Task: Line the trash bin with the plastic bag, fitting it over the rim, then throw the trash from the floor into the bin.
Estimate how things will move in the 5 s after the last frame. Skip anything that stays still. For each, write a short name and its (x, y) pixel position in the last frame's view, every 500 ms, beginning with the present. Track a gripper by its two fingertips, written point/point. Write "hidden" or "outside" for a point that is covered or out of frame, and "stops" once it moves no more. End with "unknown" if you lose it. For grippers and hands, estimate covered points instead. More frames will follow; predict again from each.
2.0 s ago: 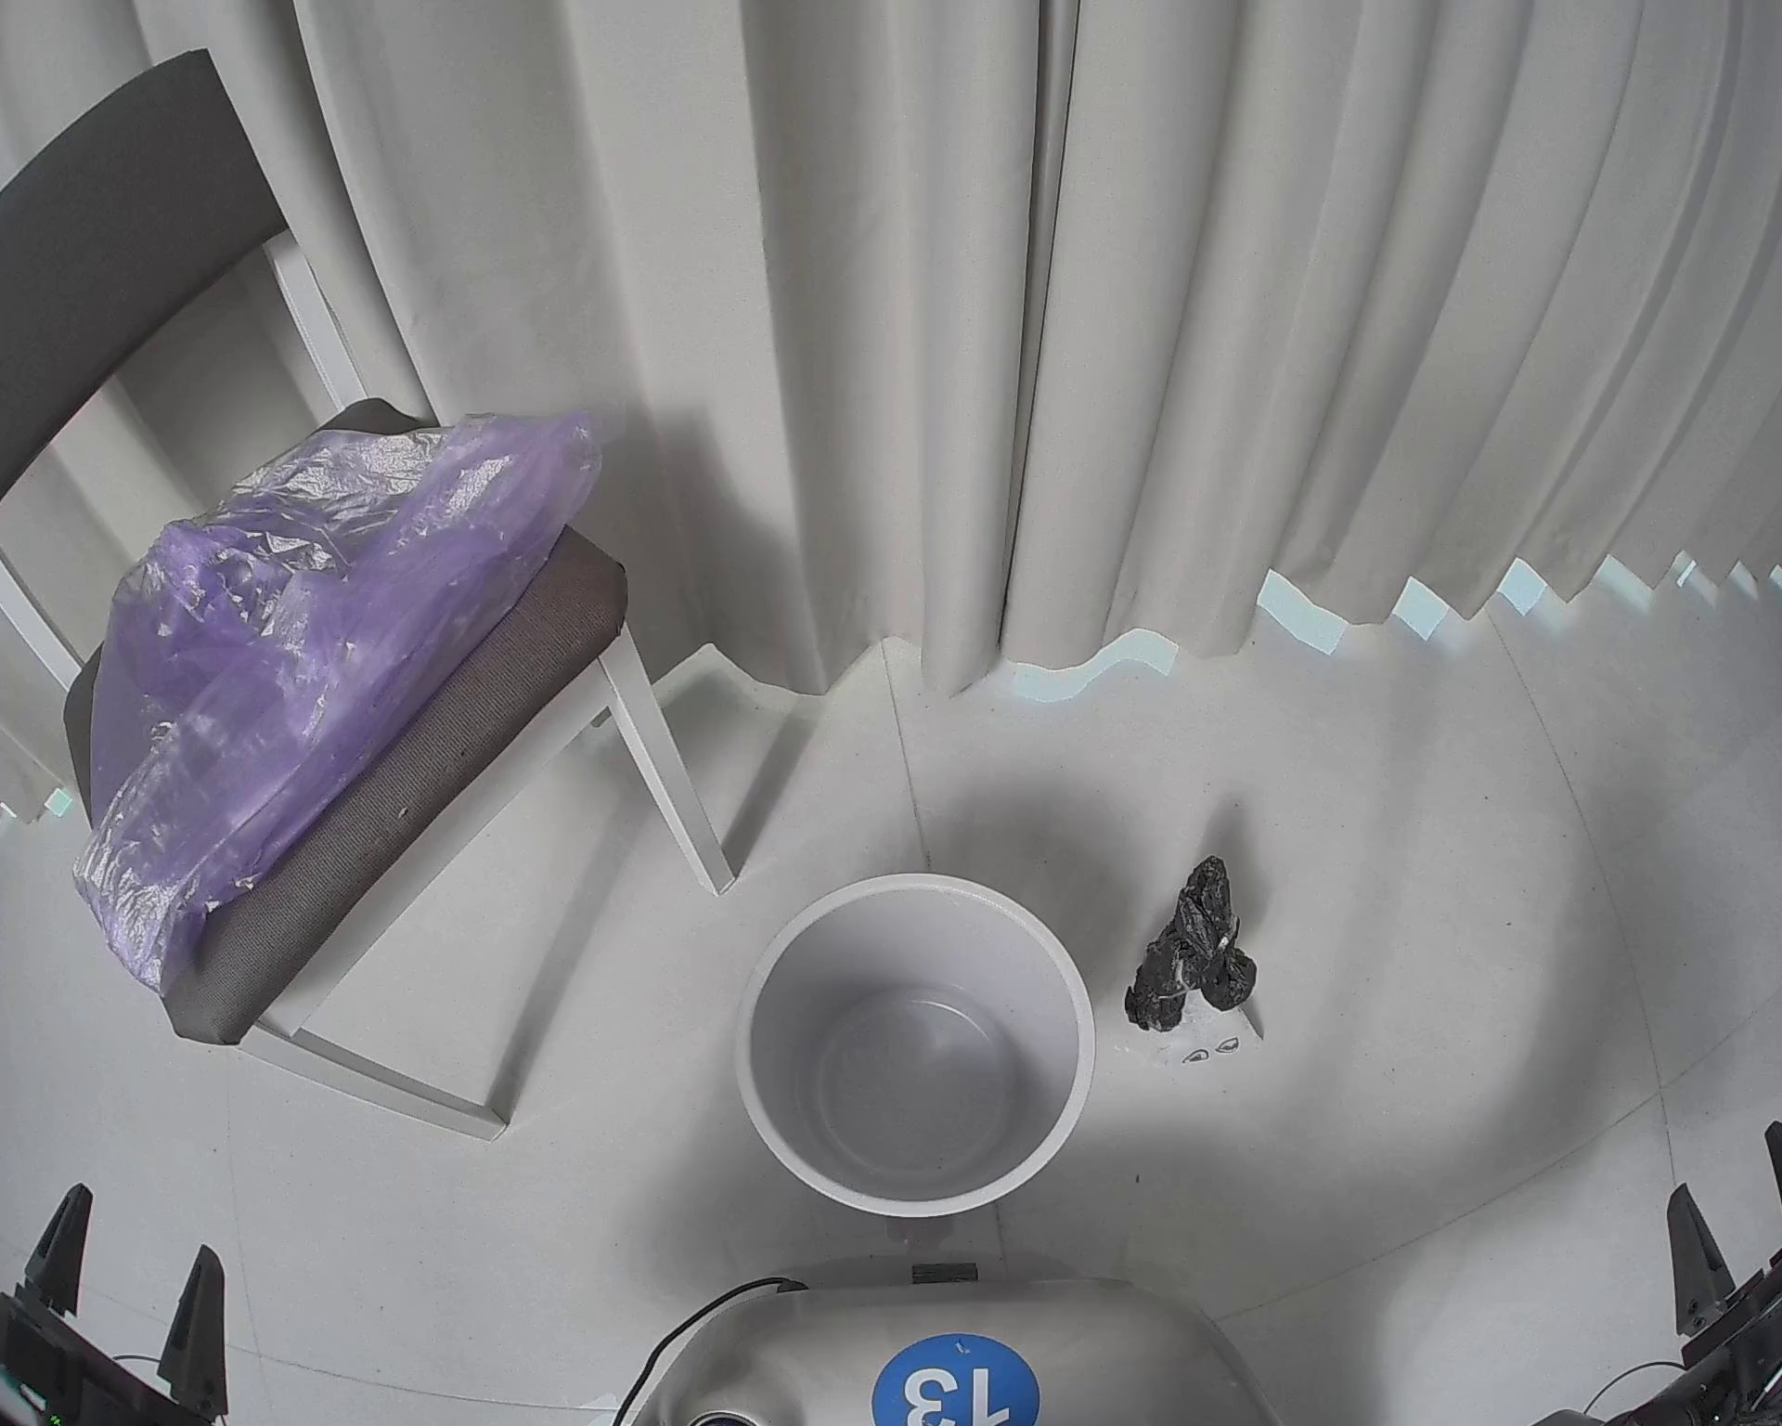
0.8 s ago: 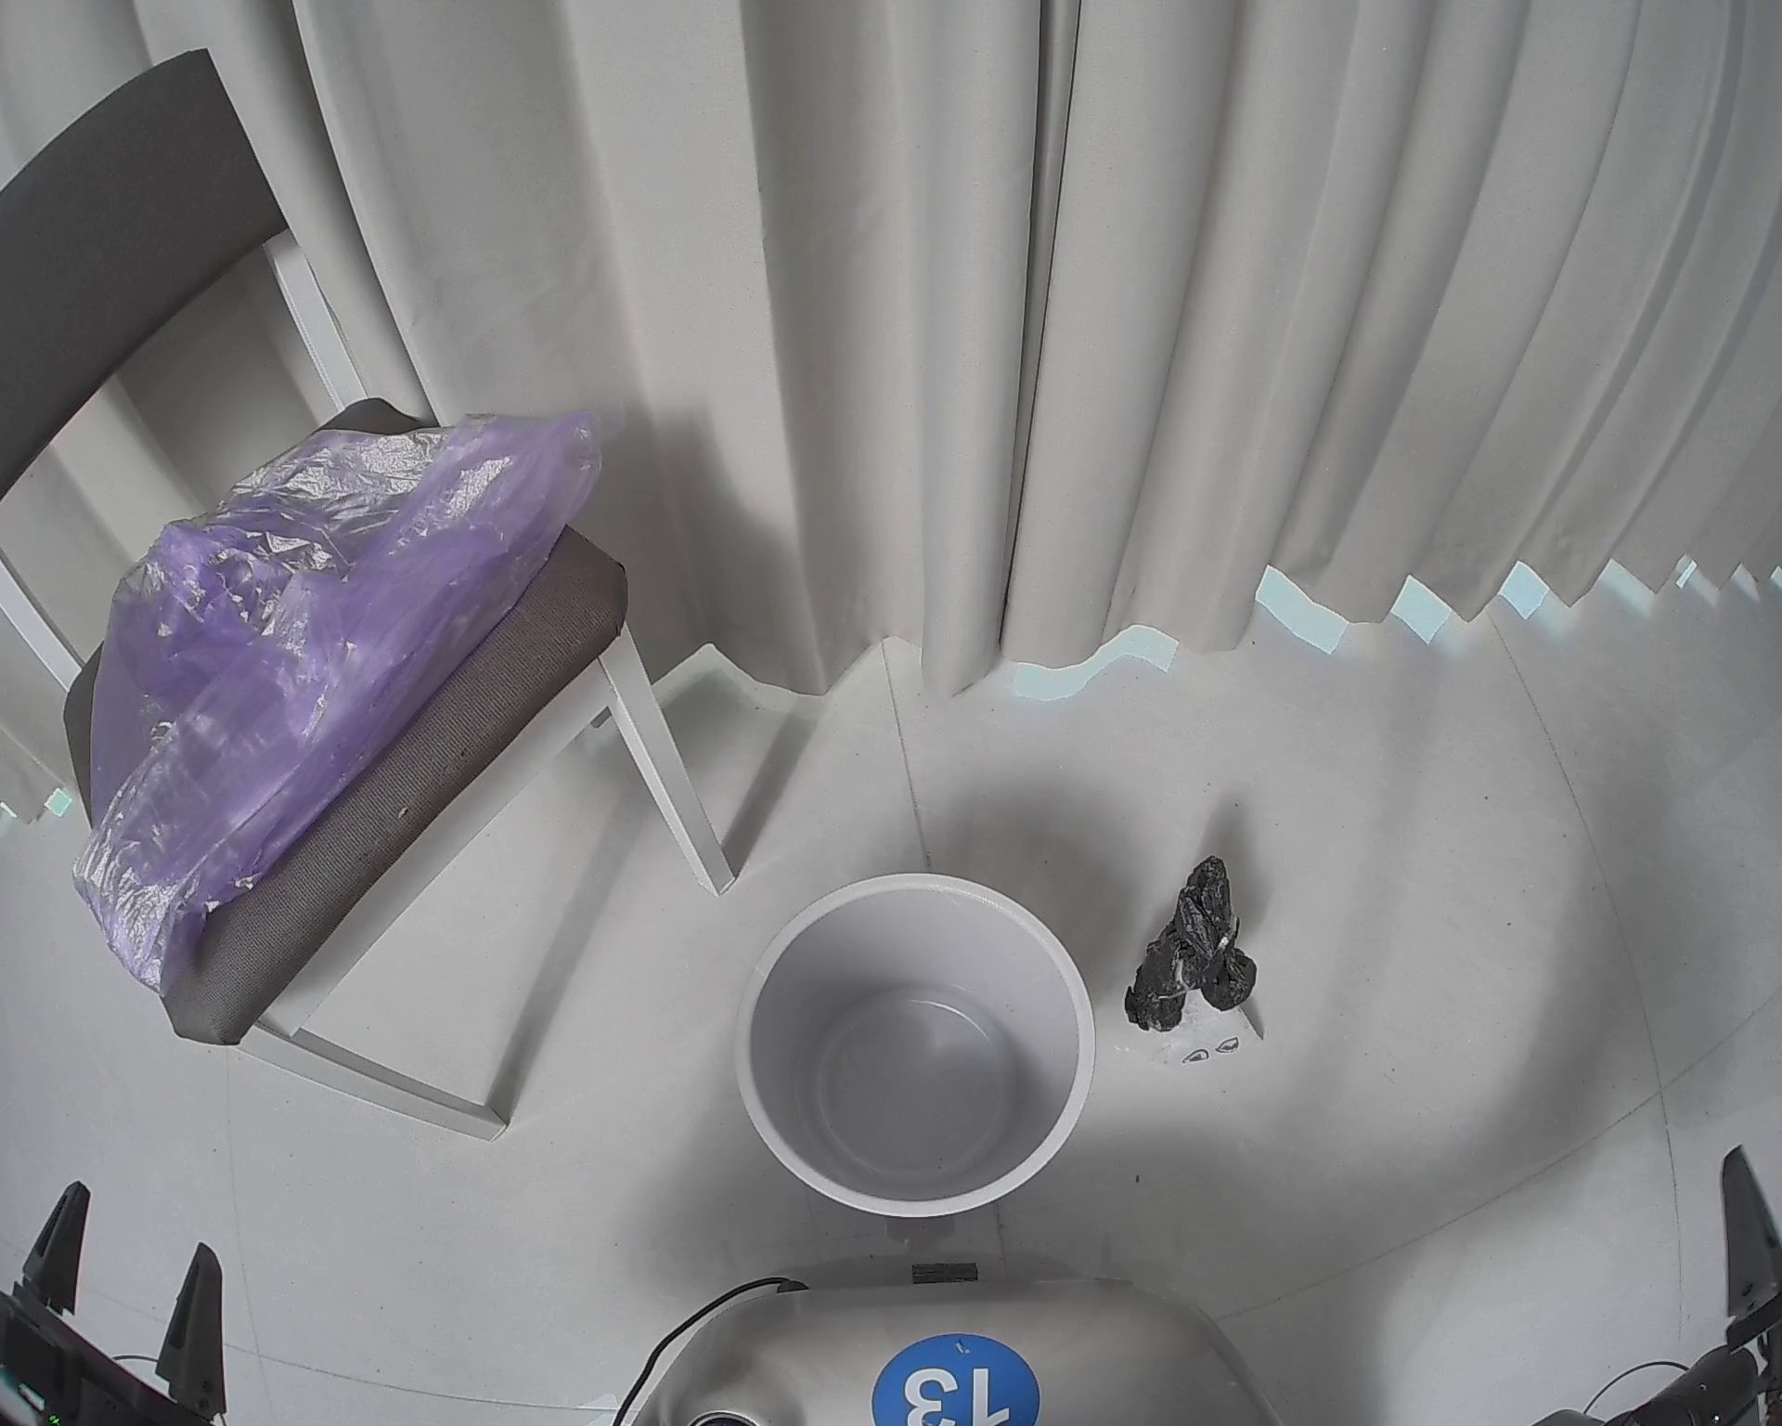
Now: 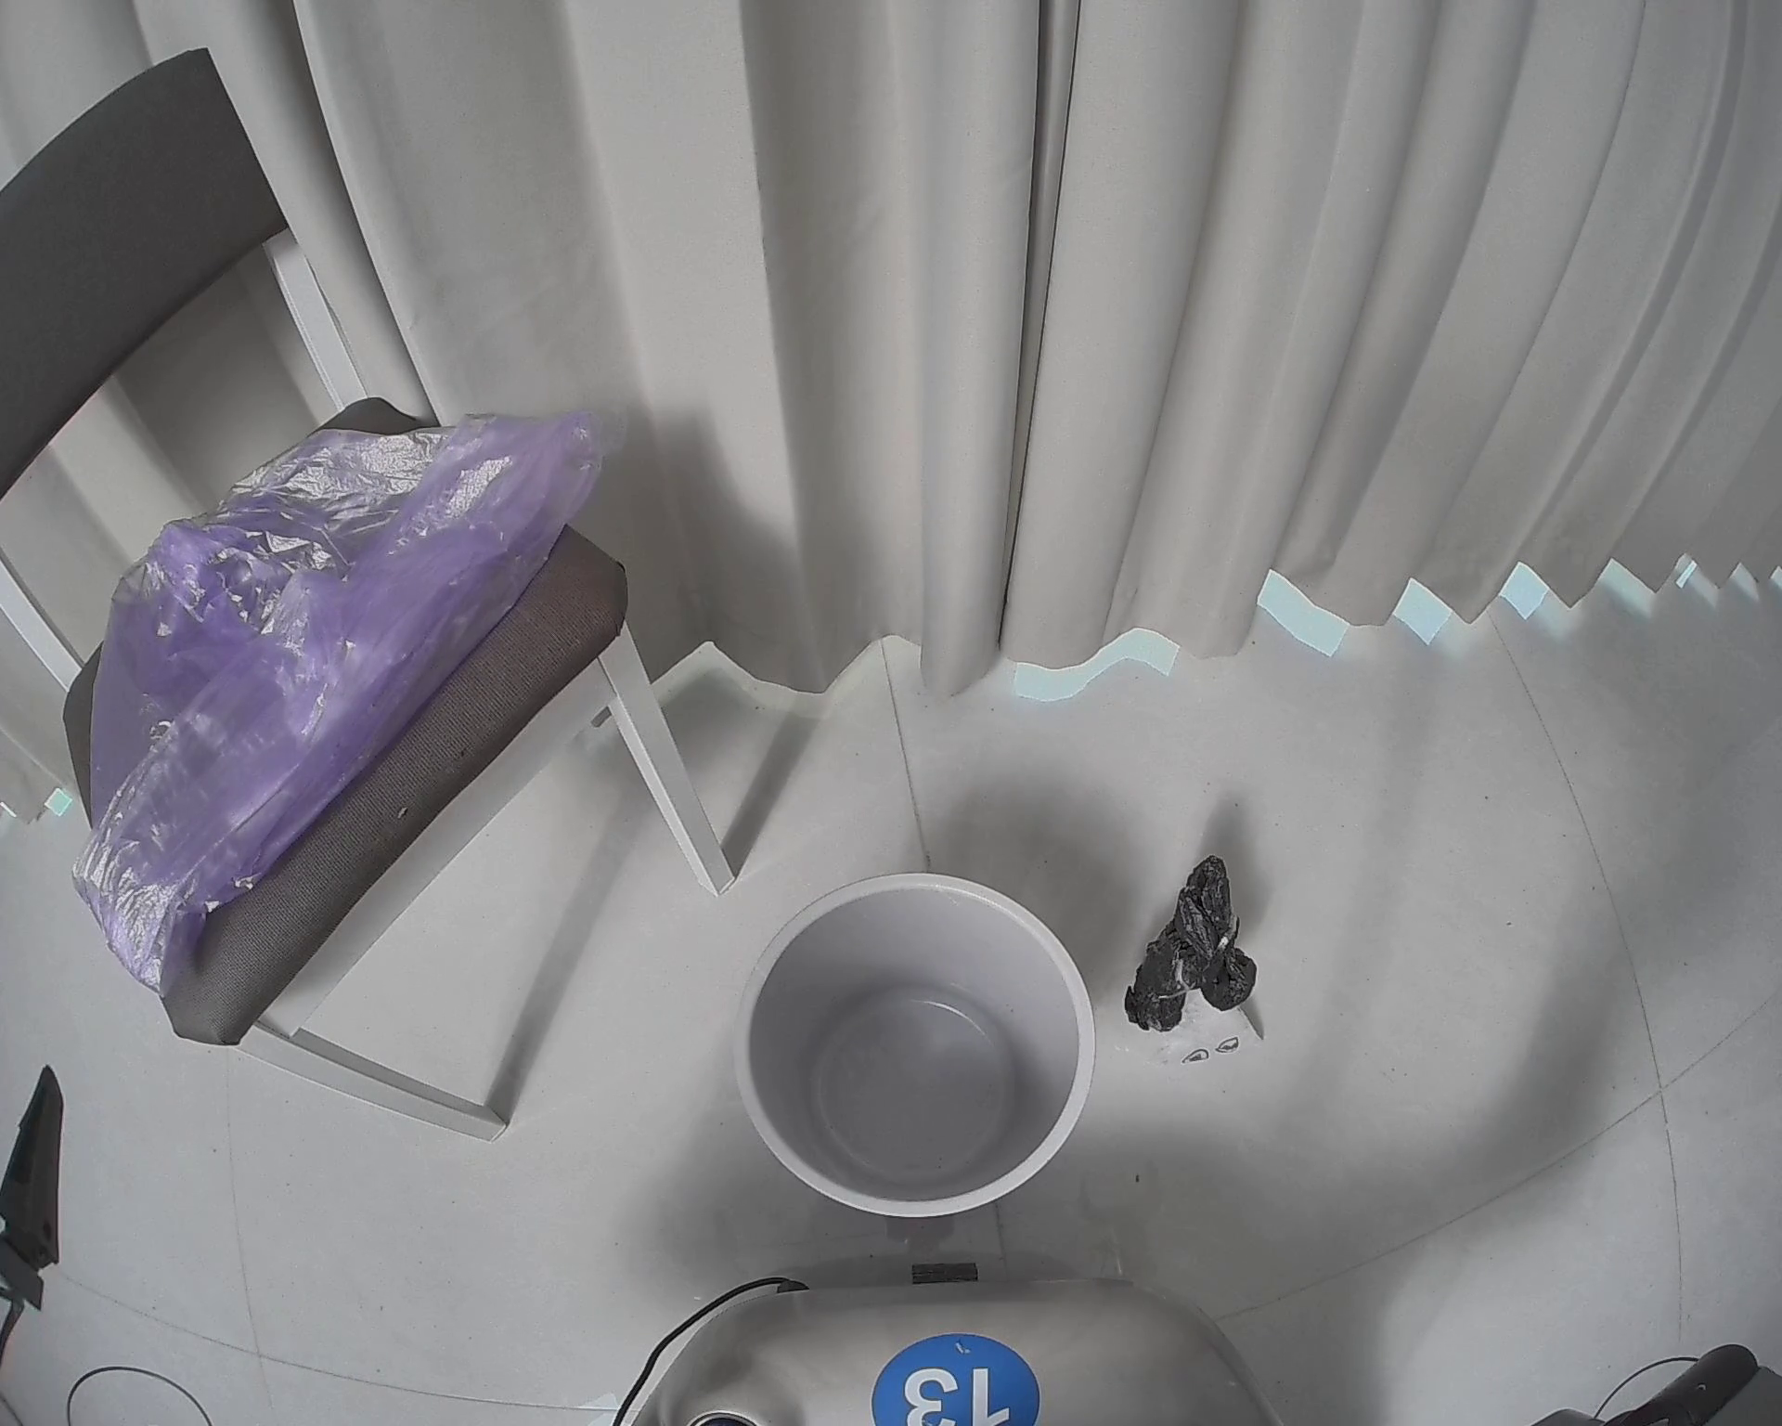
purple plastic bag: (306, 652) (306, 652) (306, 652) (311, 641) (315, 631) (321, 622) (334, 604) stops
robot's left gripper: outside/(68, 1081) outside/(132, 1018) (52, 880)/(183, 987) (66, 820)/(191, 918) (34, 729)/(155, 828) (62, 718)/(182, 815) (86, 723)/(204, 821) (73, 715)/(191, 809) (55, 701)/(175, 793) (33, 688)/(154, 776) (34, 689)/(154, 776)
robot's right gripper: outside (1686, 716)/(1748, 710) (1675, 677)/(1737, 685) (1678, 645)/(1740, 663) (1685, 625)/(1749, 648) stops

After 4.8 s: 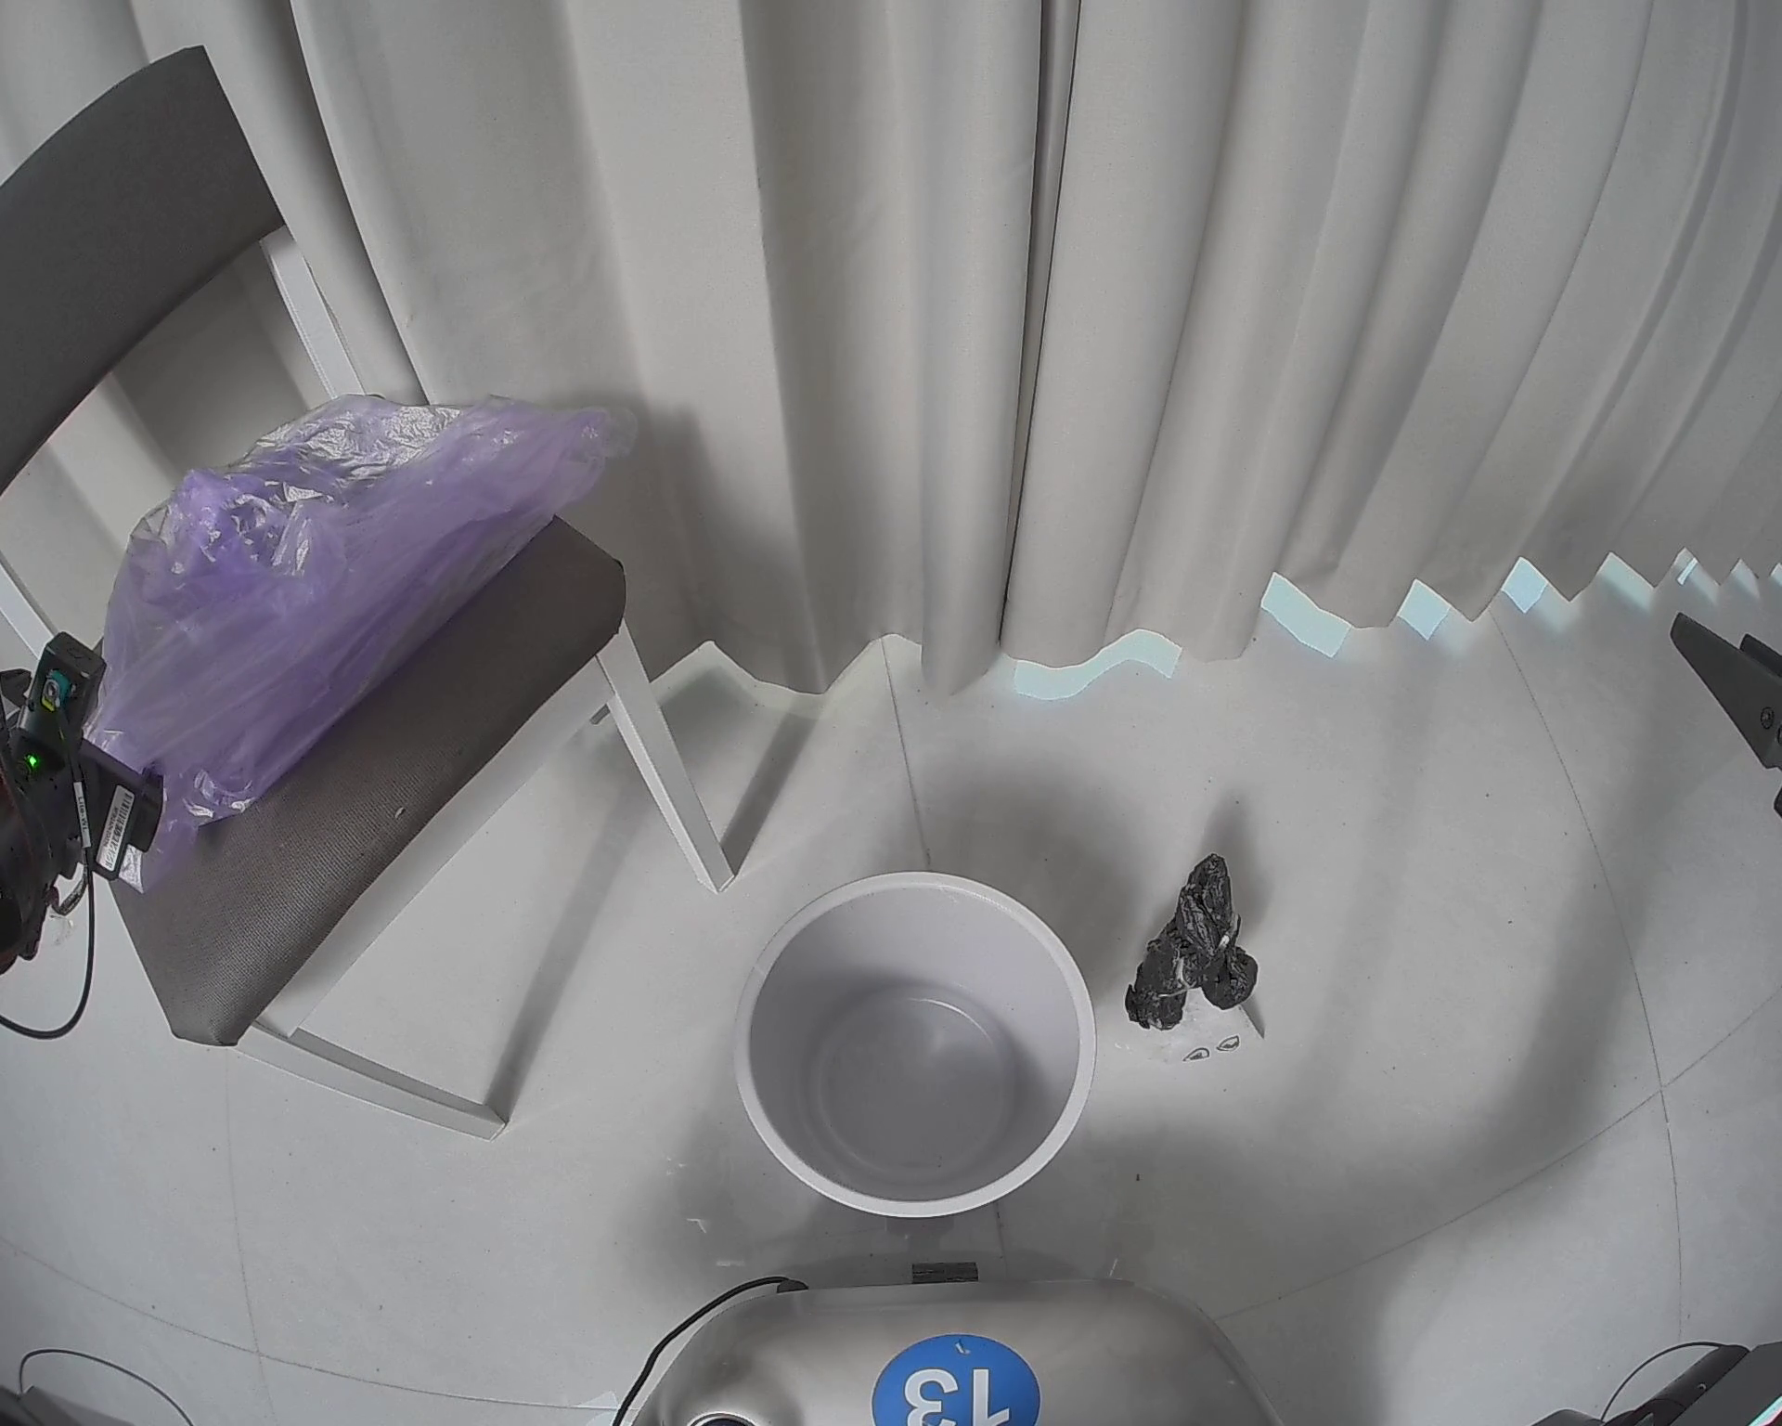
purple plastic bag: (326, 596) (324, 596) (321, 599) (320, 610) (323, 641) (343, 688) (345, 692) (351, 697) (359, 702) (376, 688) (393, 669)
robot's left gripper: (33, 689)/(153, 776) (44, 702)/(155, 783) (100, 745)/(106, 749) (92, 727)/(99, 731) (120, 760)/(127, 765) (165, 859)/(172, 865) (136, 812)/(143, 817) (151, 818)/(158, 822) (156, 798)/(163, 802) (157, 736)/(163, 739) (186, 672)/(191, 674)
robot's right gripper: (1686, 627)/(1748, 649) (1683, 632)/(1746, 652) (1666, 670)/(1731, 683) (1641, 853)/(1712, 845) (1638, 1011)/(1712, 981) (1663, 1047)/(1739, 1010) (1678, 1040)/(1758, 990) (1682, 1033)/(1771, 968) (1680, 1019)/(1773, 947) (1772, 762)/outside (1770, 590)/outside

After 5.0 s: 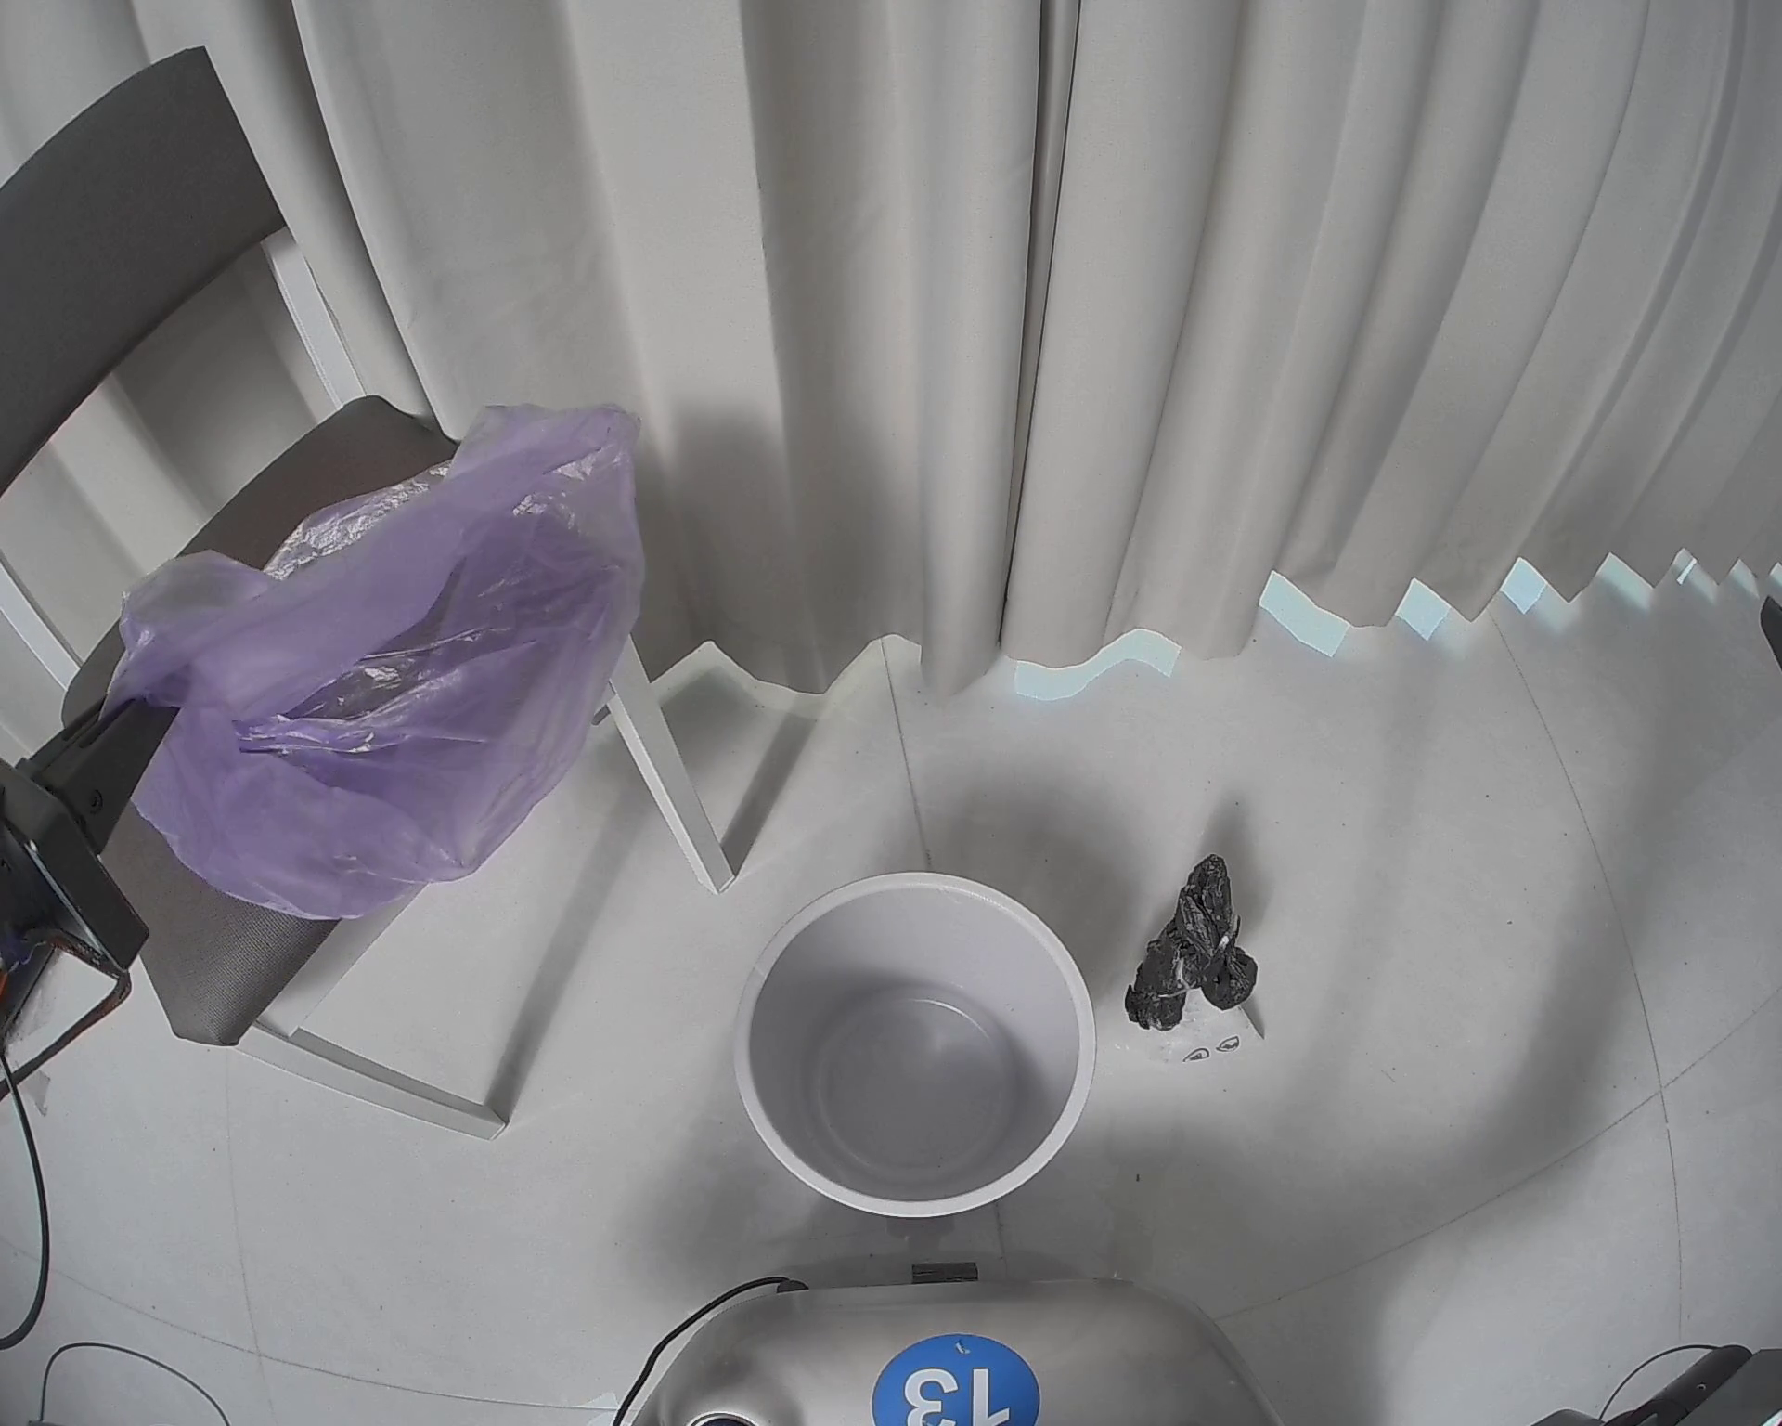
purple plastic bag: (393, 669) (406, 666) (415, 669) (418, 669) (414, 670) (409, 649) (410, 575) (435, 615) (461, 749) (455, 790) (434, 769)
robot's left gripper: (186, 672)/(191, 674) (205, 635)/(211, 636) (227, 641)/(233, 642) (233, 642)/(239, 643) (220, 638)/(226, 639) (231, 625)/(238, 626) (254, 419)/(261, 419) (246, 504)/(250, 509) (45, 430)/(41, 435) outside outside
robot's right gripper: (1770, 590)/outside (1684, 731)/(1778, 746) (1777, 847)/outside outside (1739, 567)/outside (1546, 600)/(1650, 608) (1294, 616)/(1433, 609) (1202, 681)/(1356, 653) (1046, 813)/(1218, 765) (854, 944)/(1045, 870) (790, 938)/(980, 872)

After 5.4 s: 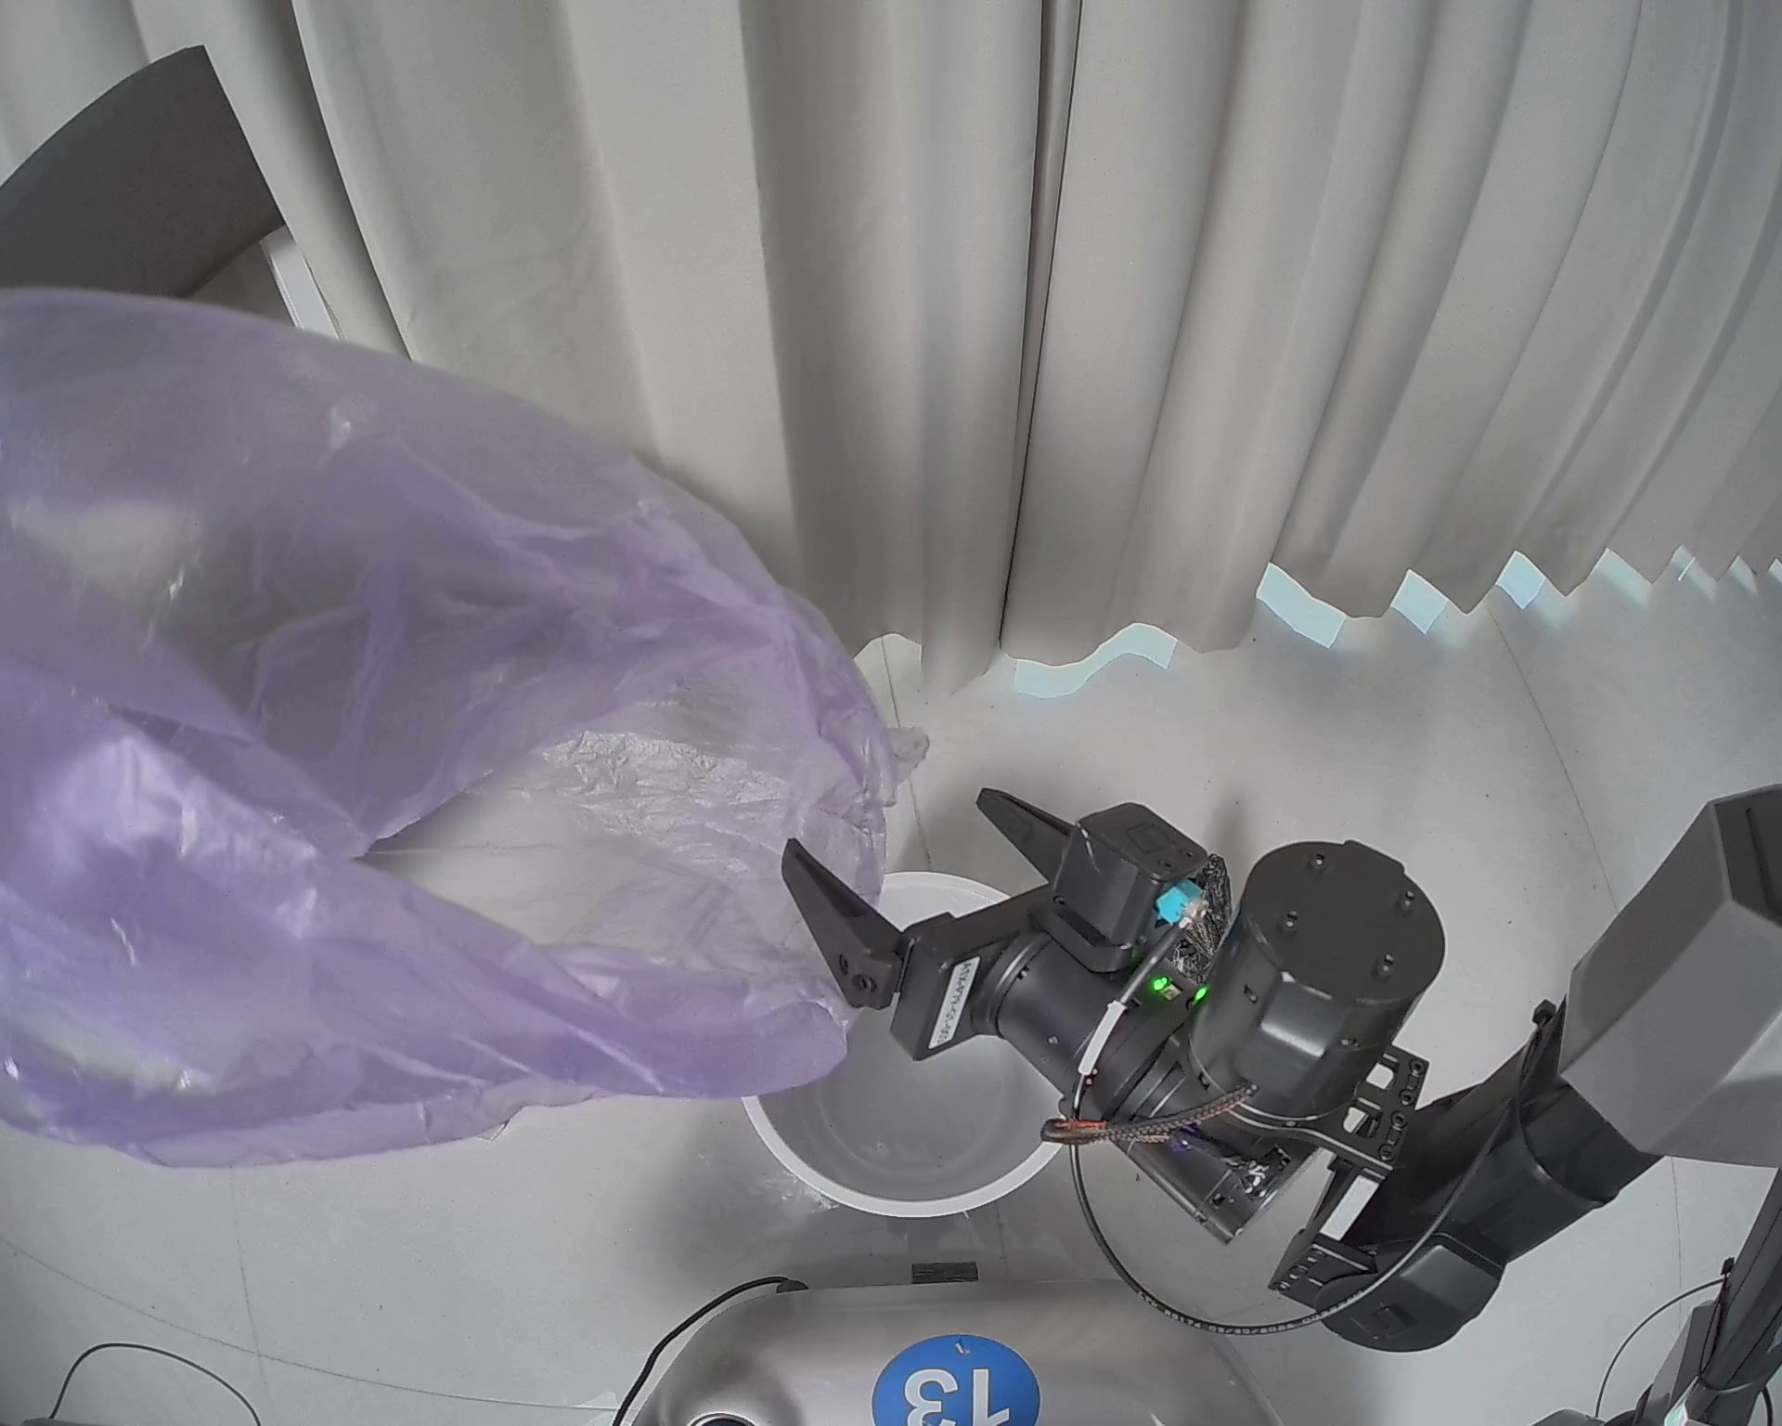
purple plastic bag: (418, 752) (453, 794) (489, 836) (548, 900) (740, 1059) (902, 1083) (959, 1074) (992, 1066) (1025, 1058) (1010, 1061) (995, 1063)
robot's left gripper: outside outside outside (49, 752)/(47, 762) (282, 970)/(288, 979) (504, 1013)/(511, 1021) (728, 1120)/(736, 1128) (827, 1139)/(835, 1147) (894, 1082)/(902, 1088) (862, 1105)/(870, 1110) (862, 1103)/(869, 1107)
robot's right gripper: (790, 841)/(978, 796) (762, 826)/(950, 790) (878, 830)/(887, 828) (1017, 883)/(1025, 880) (1203, 1051)/(1210, 1046) (1275, 1004)/(1282, 999) (1210, 880)/(1217, 875) (1053, 910)/(1061, 905) (1075, 944)/(1082, 941) (1057, 977)/(1063, 974) (1043, 992)/(1050, 989)

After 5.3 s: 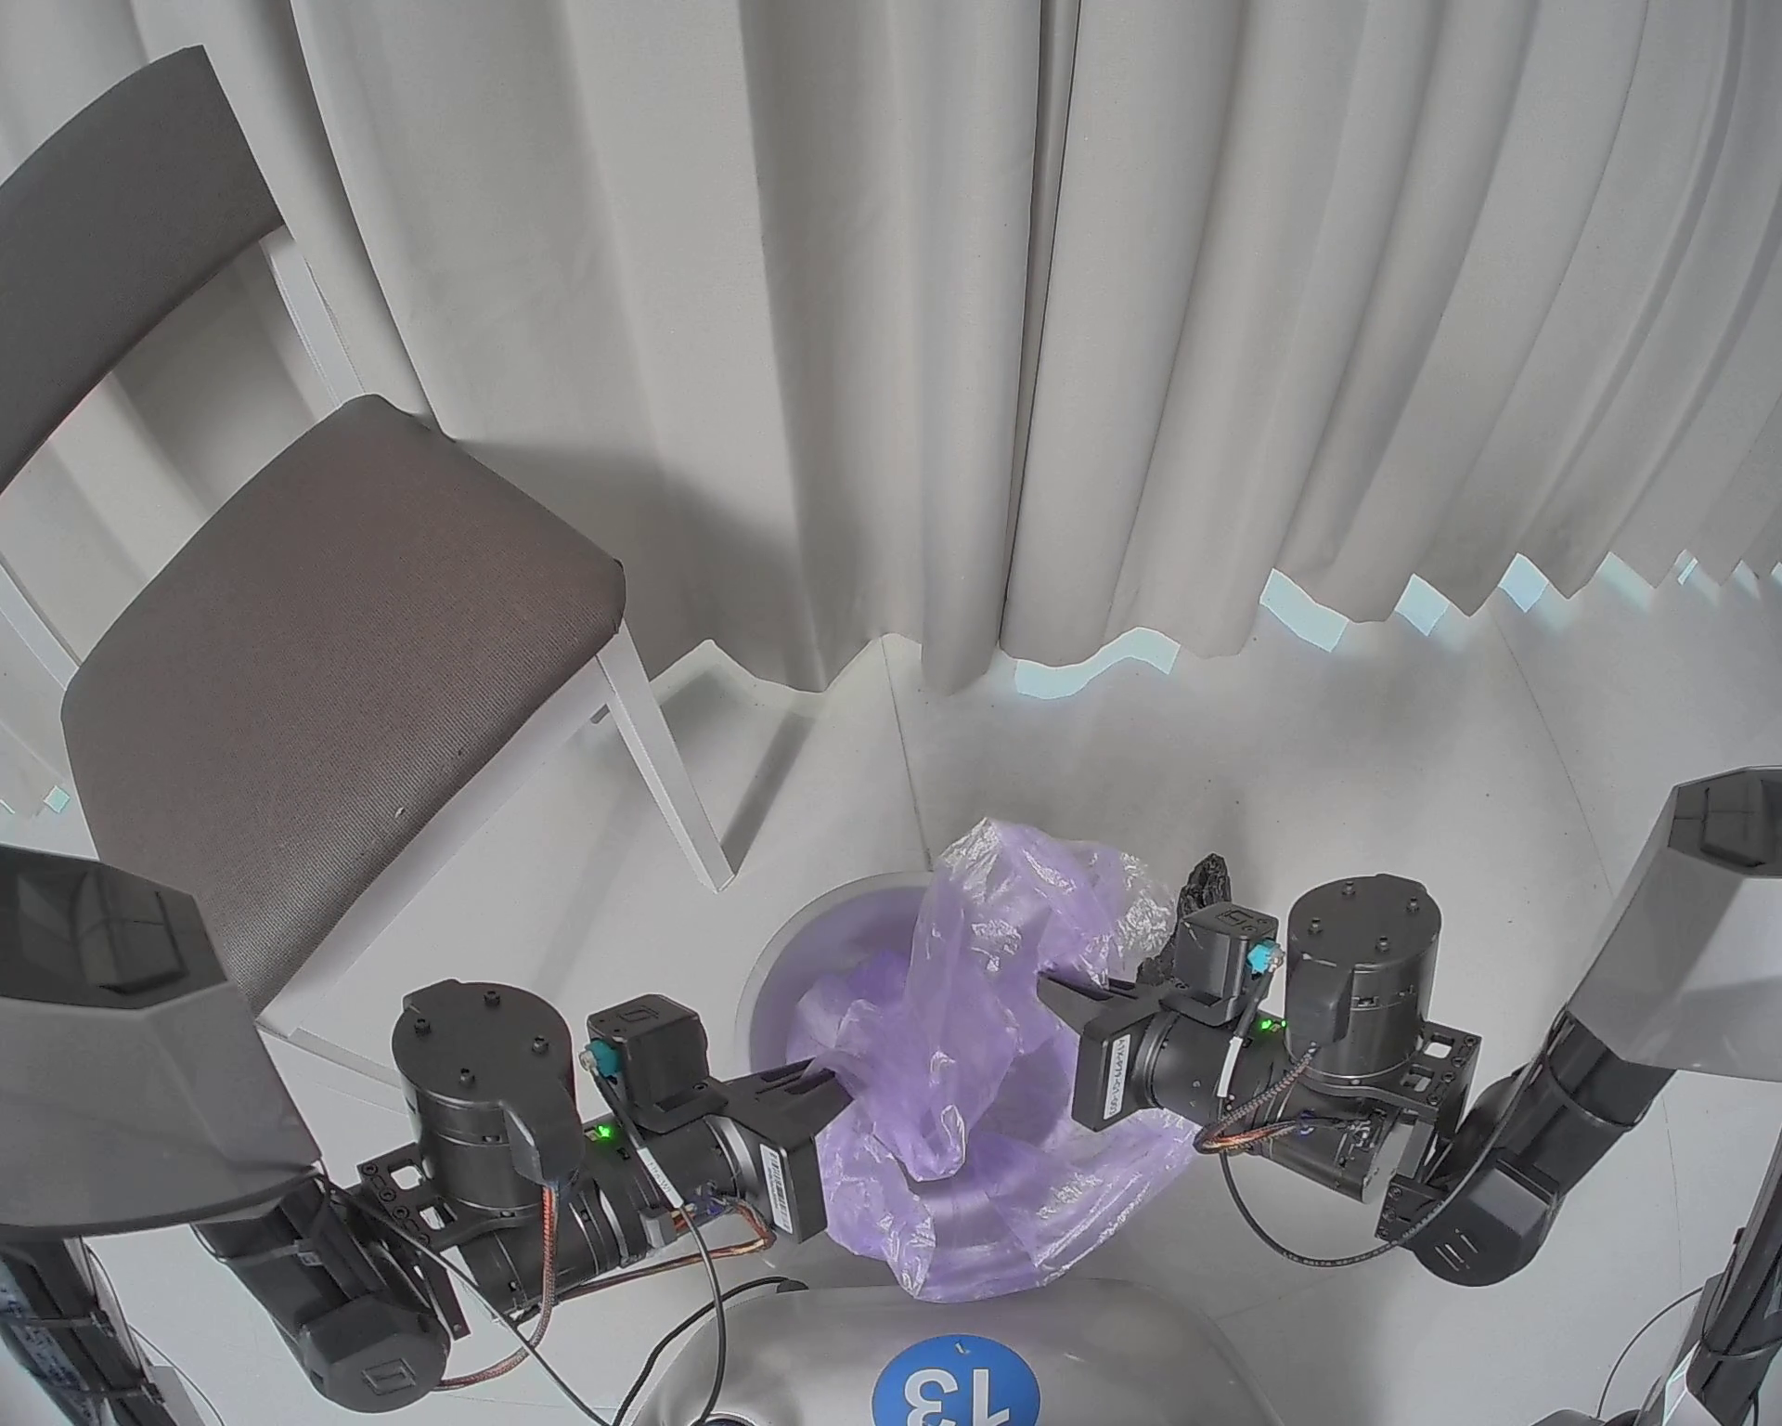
purple plastic bag: (986, 1064) (975, 1053) (961, 1052) (953, 1066) (959, 1095) (963, 1116) (964, 1102) (968, 1073) (976, 1076) (979, 1122) (973, 1131)
robot's left gripper: (865, 1070)/(872, 1073) (814, 1043)/(820, 1045) (708, 1066)/(715, 1069) (646, 1060)/(652, 1064) (658, 1089)/(665, 1093) (684, 1133)/(690, 1138) (704, 1093)/(710, 1096) (709, 1080)/(715, 1083) (723, 1106)/(729, 1110) (716, 1180)/(721, 1186) (708, 1167)/(714, 1171)
robot's right gripper: (1042, 981)/(1048, 979) (1048, 948)/(1054, 947) (1154, 949)/(1160, 947) (1258, 991)/(1263, 987) (1246, 1041)/(1250, 1037) (1213, 1074)/(1218, 1070) (1198, 1063)/(1203, 1059) (1199, 1010)/(1204, 1006) (1216, 1035)/(1221, 1031) (1214, 1106)/(1218, 1101) (1195, 1132)/(1199, 1127)

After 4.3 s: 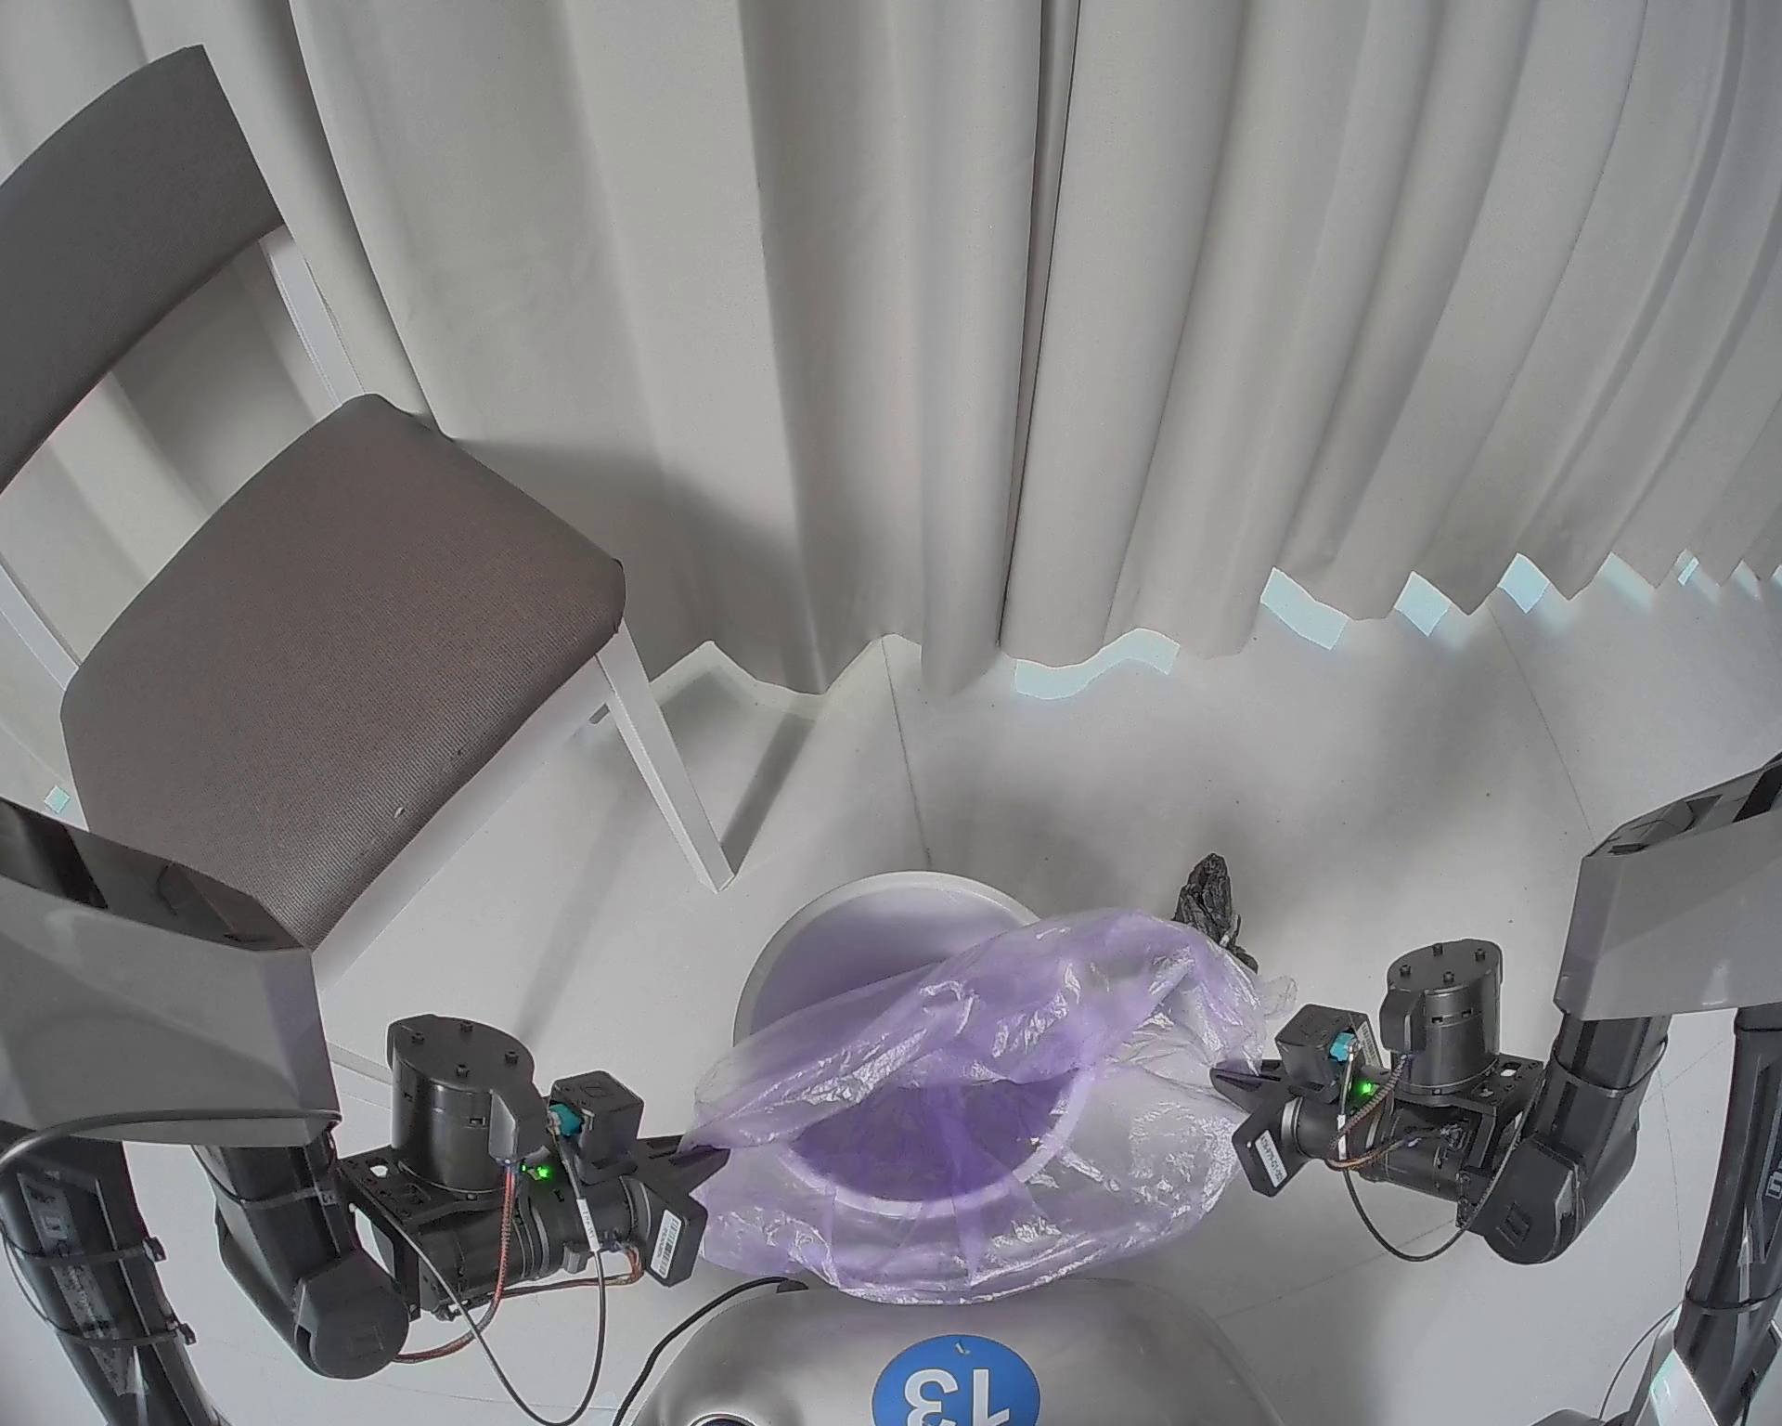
robot's left gripper: (719, 1160)/(725, 1164) (710, 1180)/(716, 1185) (711, 1123)/(716, 1127) (721, 1116)/(727, 1120) (709, 1090)/(714, 1094) (700, 1105)/(706, 1109) (700, 1124)/(705, 1128) stops
robot's right gripper: (1218, 1083)/(1222, 1078) (1202, 1134)/(1207, 1129) (1189, 1107)/(1193, 1103) (1204, 1064)/(1208, 1060) (1215, 1035)/(1219, 1031) (1213, 1038)/(1218, 1035) (1210, 1048)/(1215, 1044) (1208, 1061)/(1226, 1044) (1186, 1099)/(1282, 1009) (1202, 1053)/(1301, 962) (1088, 941)/(1197, 836)

